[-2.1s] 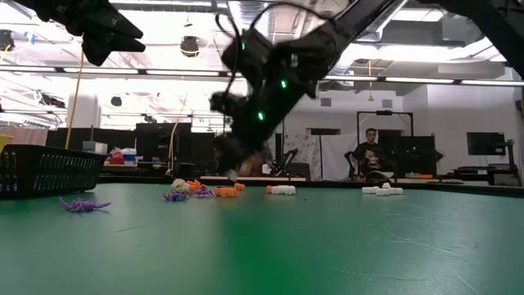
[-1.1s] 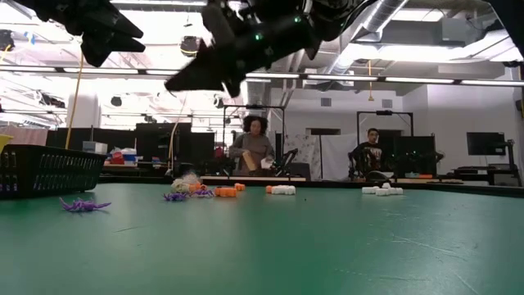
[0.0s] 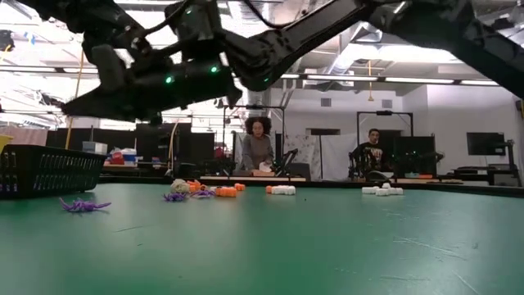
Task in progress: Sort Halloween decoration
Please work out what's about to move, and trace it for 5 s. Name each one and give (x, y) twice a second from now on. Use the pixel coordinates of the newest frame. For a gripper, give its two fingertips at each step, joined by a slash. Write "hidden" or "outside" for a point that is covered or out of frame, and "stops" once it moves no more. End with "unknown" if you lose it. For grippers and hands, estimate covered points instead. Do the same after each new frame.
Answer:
robot's right gripper: (64, 106)/(65, 107) (68, 115)/(71, 116) (73, 117)/(81, 121) (127, 147)/(137, 146) (210, 148)/(212, 147) (213, 170)/(219, 166) (211, 185)/(222, 178) (215, 194)/(228, 188) (219, 194)/(223, 192) (214, 186)/(215, 186) (193, 160)/(194, 160)

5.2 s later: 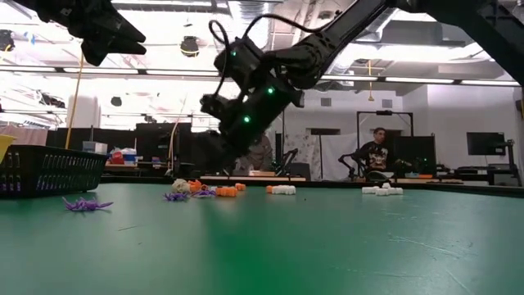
small orange toy: (239, 187) (239, 187) (239, 187) (239, 187) (239, 187) (239, 187) hidden hidden (226, 187) (226, 187) hidden
robot's right gripper: (204, 172)/(208, 169) (204, 190)/(218, 186) (213, 195)/(221, 192) (218, 190)/(219, 190) (216, 151)/(217, 151) (224, 176)/(235, 171) (234, 188)/(242, 184) (234, 201)/(239, 198) (235, 194)/(236, 194) (226, 178)/(227, 178) (217, 178)/(226, 176)

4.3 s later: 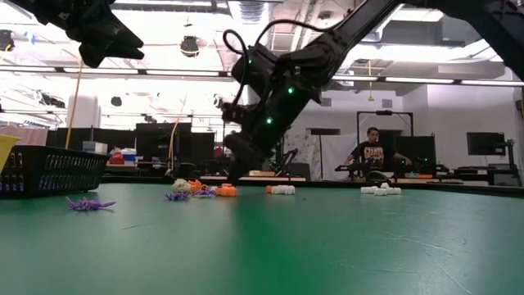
robot's right gripper: (230, 179)/(230, 179) (218, 179)/(226, 177) (216, 189)/(226, 187) (225, 192)/(226, 192) (215, 171)/(215, 171) (176, 134)/(176, 134) (111, 95)/(111, 95) (67, 117)/(67, 117) (64, 120)/(80, 124) (170, 156)/(179, 152) (197, 176)/(205, 174)

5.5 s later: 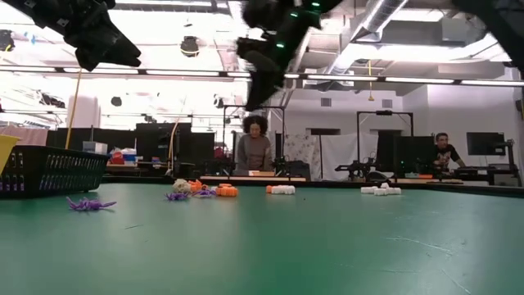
purple toy spider: (205, 193) (205, 193) (205, 193) (204, 193) (201, 193) (199, 193) (197, 192) (196, 192) (191, 191) hidden hidden
beige toy skull: (182, 187) (182, 187) (182, 187) (182, 187) (182, 187) (182, 187) (182, 187) (182, 187) (171, 188) stops
robot's right gripper: (244, 109)/(248, 110) (257, 119)/(263, 122) (196, 152)/(202, 148) (197, 182)/(200, 177) (204, 195)/(209, 191) (209, 192)/(209, 192) (193, 170)/(199, 168) (190, 182)/(200, 178) (183, 196)/(192, 193) (194, 197)/(194, 196) (151, 130)/(152, 130)

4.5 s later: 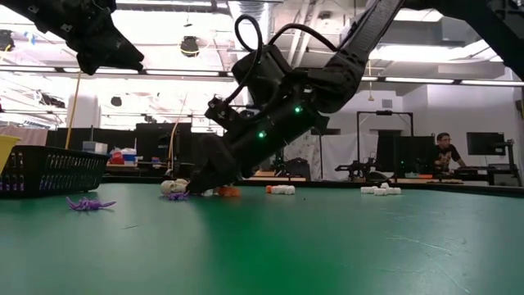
robot's left gripper: (143, 66)/(144, 58) (143, 66)/(144, 58) (144, 65)/(144, 57) (144, 65)/(144, 57) (142, 61)/(143, 53) (134, 50)/(133, 41) (134, 48)/(134, 39) (134, 50)/(133, 40) stops
robot's right gripper: (194, 197)/(194, 196) (151, 130)/(152, 130) (67, 110)/(68, 111) (49, 115)/(62, 119) (80, 97)/(90, 104) (244, 92)/(241, 98) (231, 95)/(231, 100) (174, 132)/(177, 132) (172, 173)/(176, 169) (170, 200)/(178, 196) (178, 204)/(181, 202)

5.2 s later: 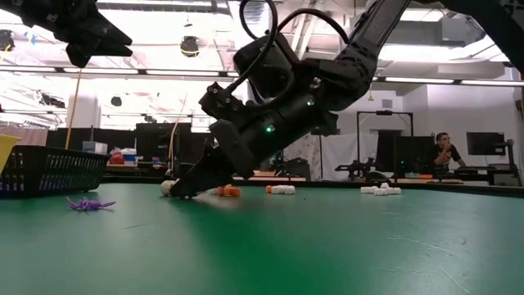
purple toy spider: (182, 194) (153, 151) (120, 81) (100, 81) (70, 97) (49, 117) (69, 151) (81, 142) (83, 115) (81, 93) (80, 80)
robot's left gripper: (133, 52)/(132, 43) (133, 52)/(132, 43) (133, 52)/(133, 43) (133, 53)/(134, 46) (133, 53)/(133, 45) (133, 54)/(134, 46) (133, 54)/(133, 46) (131, 57)/(132, 49) (115, 77)/(117, 70) (92, 97)/(92, 97) (96, 80)/(96, 80)
robot's right gripper: (177, 200)/(178, 200) (137, 140)/(137, 140) (112, 59)/(113, 60) (83, 74)/(83, 74) (35, 86)/(38, 88) (28, 96)/(47, 102) (57, 144)/(72, 146) (67, 112)/(81, 115) (71, 102)/(83, 105) (79, 84)/(91, 87) (68, 60)/(82, 65)

